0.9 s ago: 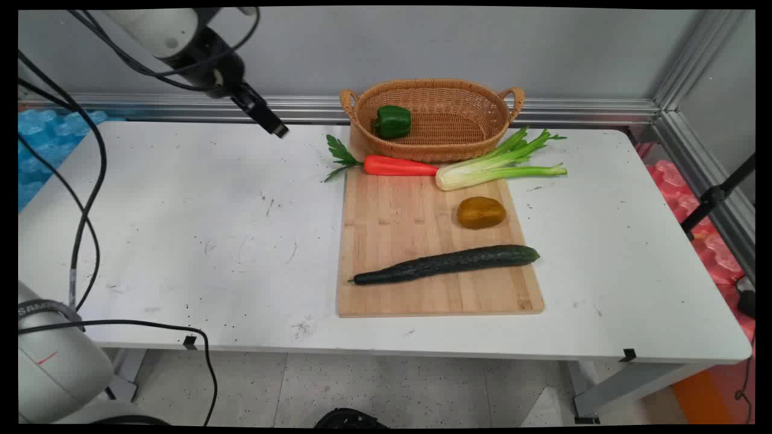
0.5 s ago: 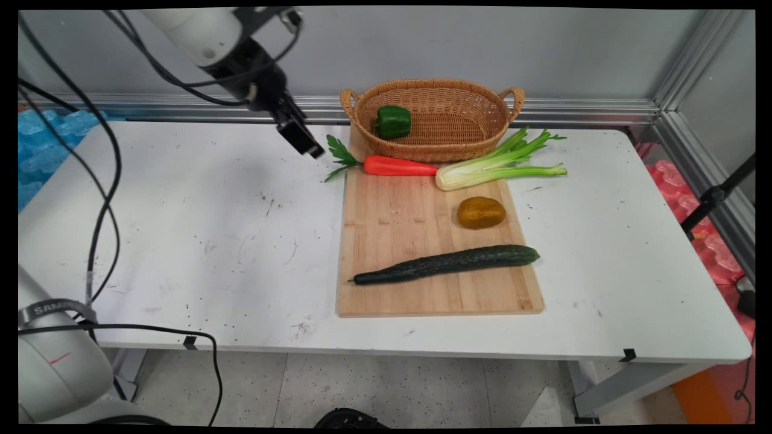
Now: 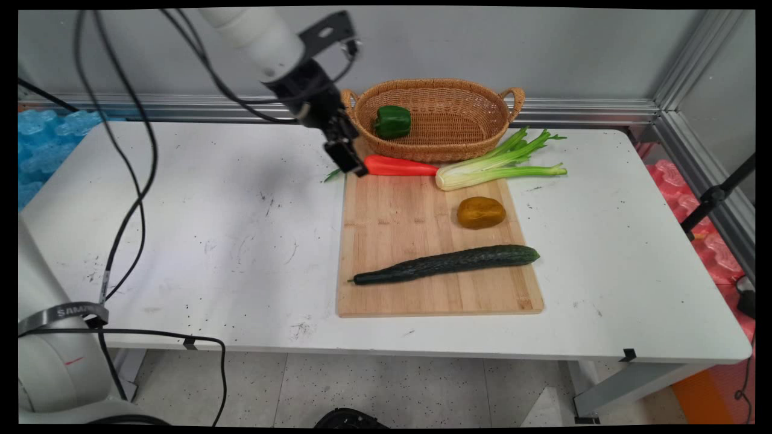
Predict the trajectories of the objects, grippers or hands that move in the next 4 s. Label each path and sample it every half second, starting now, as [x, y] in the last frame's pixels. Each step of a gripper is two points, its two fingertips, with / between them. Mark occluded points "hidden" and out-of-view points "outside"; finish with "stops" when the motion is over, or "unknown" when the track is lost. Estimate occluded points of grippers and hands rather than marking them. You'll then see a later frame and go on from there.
brown potato: [480, 212] [480, 212] [480, 212] [480, 212] [477, 205] [469, 183] [450, 123] [427, 72] [432, 75]
robot gripper: [362, 175]/[363, 159] [411, 192]/[406, 166] [441, 209]/[438, 179] [468, 225]/[467, 192] [469, 219]/[468, 192] [463, 197]/[462, 175] [446, 135]/[444, 118] [430, 85]/[427, 70] [434, 87]/[432, 71]

